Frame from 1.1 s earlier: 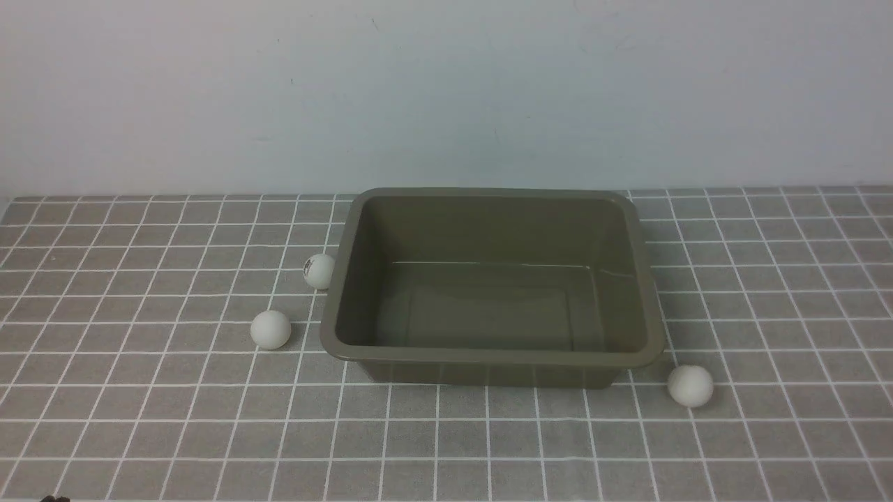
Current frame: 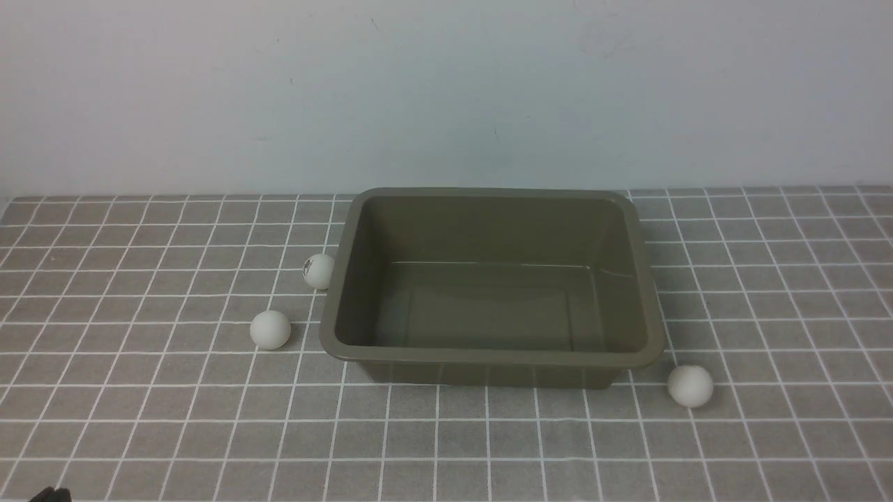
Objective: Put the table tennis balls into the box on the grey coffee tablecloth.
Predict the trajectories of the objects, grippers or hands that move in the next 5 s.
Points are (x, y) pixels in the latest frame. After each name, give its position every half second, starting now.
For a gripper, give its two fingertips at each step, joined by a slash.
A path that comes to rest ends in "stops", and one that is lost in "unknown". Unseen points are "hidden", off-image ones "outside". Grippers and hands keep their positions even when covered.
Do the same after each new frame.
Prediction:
white table tennis ball: (271, 329) (271, 329) (271, 329) (268, 326) (260, 318) (252, 309) (328, 280) (380, 282) (395, 309) (397, 315) (397, 319)
white table tennis ball with logo: (321, 272) (321, 272) (321, 272) (321, 272) (321, 272) (321, 272) (321, 272) (321, 272) (321, 272) (297, 260) (290, 234)
white table tennis ball: (689, 386) (689, 386) (689, 386) (689, 386) (689, 386) (689, 386) (689, 386) (668, 331) (633, 239) (606, 265) (582, 295)
robot's left gripper: outside outside (119, 297)/(119, 297) (222, 327)/(222, 327) (233, 321)/(278, 325) (258, 336)/(288, 340) (311, 233)/(344, 241) (352, 247)/(402, 258) (252, 228)/(262, 229) (283, 259)/(334, 261) (260, 224)/(291, 228)
robot's right gripper: outside outside outside outside outside (830, 371)/(849, 370) (692, 385)/(744, 378) (675, 388)/(711, 385) (613, 234)/(651, 230) (582, 208)/(652, 197) (817, 59)/(850, 53)

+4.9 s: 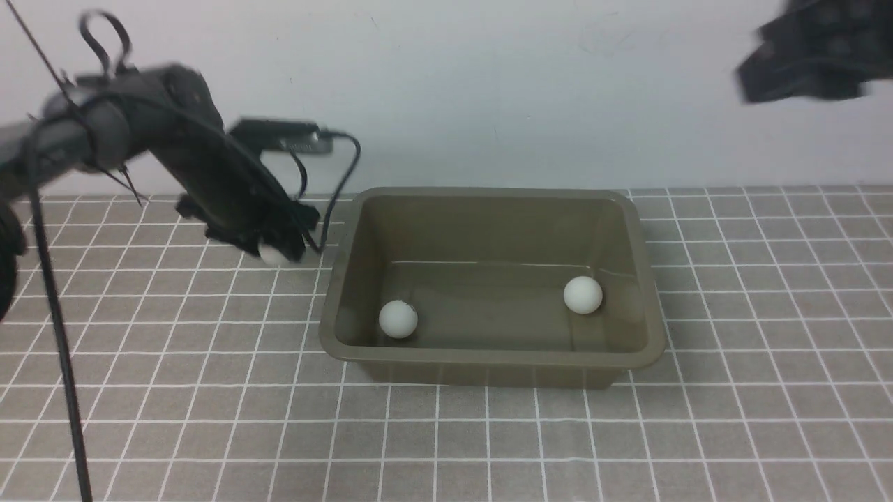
white table tennis ball with logo: (275, 248) (386, 191) (476, 293) (518, 293) (524, 295) (527, 298) (523, 298) (514, 301) (504, 302) (491, 300) (487, 297)
white table tennis ball: (583, 294) (578, 303) stops
robot's left gripper: (268, 251)/(298, 255) (395, 193)/(425, 201) (397, 202)/(428, 210) (198, 64)/(198, 64) (35, 361)/(35, 361) (5, 414)/(5, 414) (14, 449)/(14, 449) outside stops
robot's right gripper: (758, 80)/(801, 72) outside outside outside outside outside outside outside outside outside outside

